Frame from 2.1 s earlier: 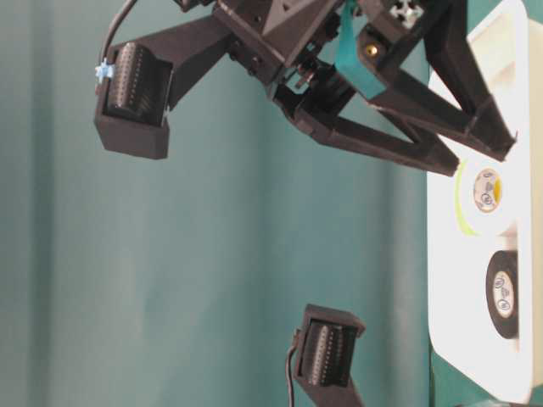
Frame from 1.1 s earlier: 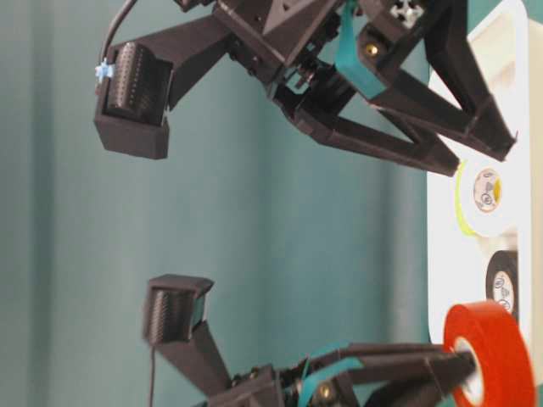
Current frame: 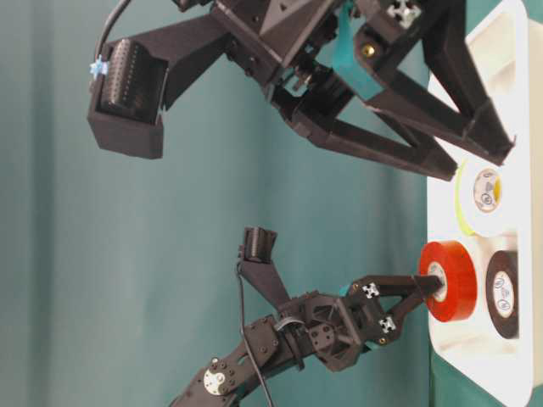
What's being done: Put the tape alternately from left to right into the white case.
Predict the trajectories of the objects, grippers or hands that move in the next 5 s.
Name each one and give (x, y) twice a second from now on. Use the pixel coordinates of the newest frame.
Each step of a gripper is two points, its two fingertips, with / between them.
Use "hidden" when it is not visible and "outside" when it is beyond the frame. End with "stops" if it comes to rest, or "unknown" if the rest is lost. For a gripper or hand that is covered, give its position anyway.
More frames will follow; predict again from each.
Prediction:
red tape roll: (447, 281) (463, 285) (479, 287) stops
robot's left gripper: (430, 280)/(431, 279) (435, 283)/(437, 282) (428, 298)/(461, 286) (421, 308)/(455, 297) (444, 304)/(496, 323) (495, 350)/outside (540, 345)/outside outside stops
robot's right gripper: (500, 161)/(450, 174) (502, 161)/(451, 174) (507, 160)/(455, 173) (507, 160)/(455, 174) (506, 160)/(455, 173) (515, 153)/(462, 167) (527, 141)/(472, 157) outside/(524, 91) outside/(541, 36) outside outside

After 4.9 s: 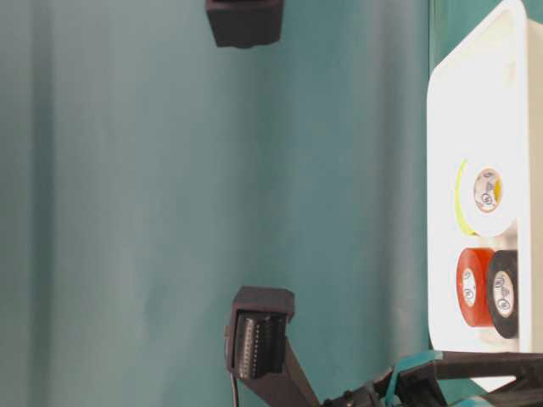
blue tape roll: hidden hidden hidden hidden hidden hidden (448, 93) (438, 106) (427, 119) (440, 116) (453, 113)
robot's right gripper: outside outside outside outside outside (539, 50)/(518, 54) (435, 102)/(424, 95) (407, 115)/(398, 106) (417, 122)/(410, 112) (433, 125)/(426, 115) (441, 122)/(434, 112)

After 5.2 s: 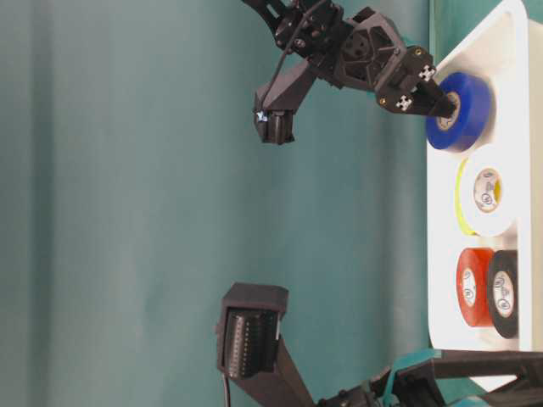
blue tape roll: (459, 112) (476, 119) stops
robot's right gripper: (451, 114)/(442, 103) (456, 125)/(435, 97) (414, 136)/(396, 110) (407, 125)/(387, 108) (437, 75)/(407, 80) (463, 17)/(426, 44) (471, 11)/(432, 39) (480, 5)/(440, 33) outside/(448, 25) stops

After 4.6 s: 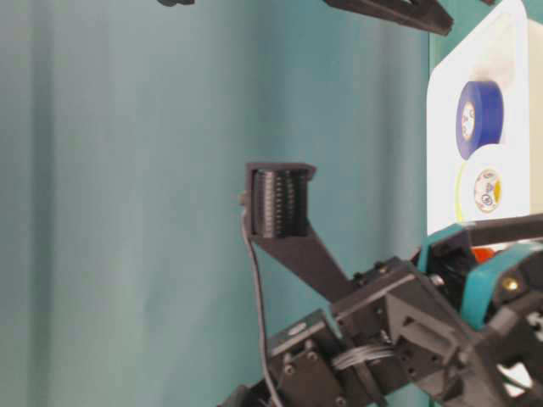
green tape roll: hidden hidden hidden hidden hidden hidden (520, 245) (473, 227) (443, 162) (438, 113) (461, 100)
robot's left gripper: outside outside outside outside outside outside (541, 237)/outside (478, 221)/(483, 223) (440, 164)/(443, 164) (443, 89)/(447, 89) (474, 89)/(479, 89)

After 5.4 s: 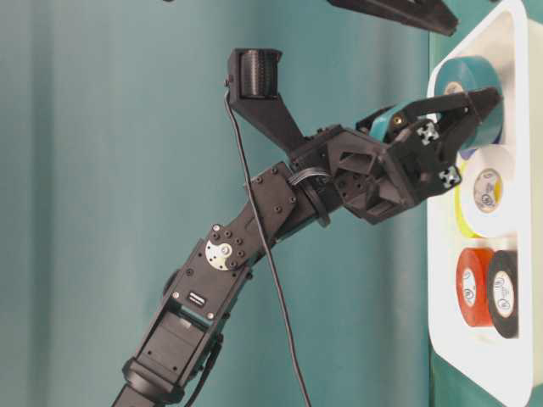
green tape roll: (468, 103) (486, 102) (505, 100) stops
robot's left gripper: (478, 92)/(483, 92) (434, 120)/(490, 115) (432, 162)/(494, 175) (460, 234)/(526, 265) (488, 312)/outside (489, 315)/outside (459, 354)/outside (432, 377)/outside (403, 405)/outside outside outside
robot's right gripper: outside/(455, 25) outside/(455, 25) outside/(455, 24) outside/(456, 24) outside/(455, 24) outside/(449, 22) outside/(409, 6) outside outside outside outside

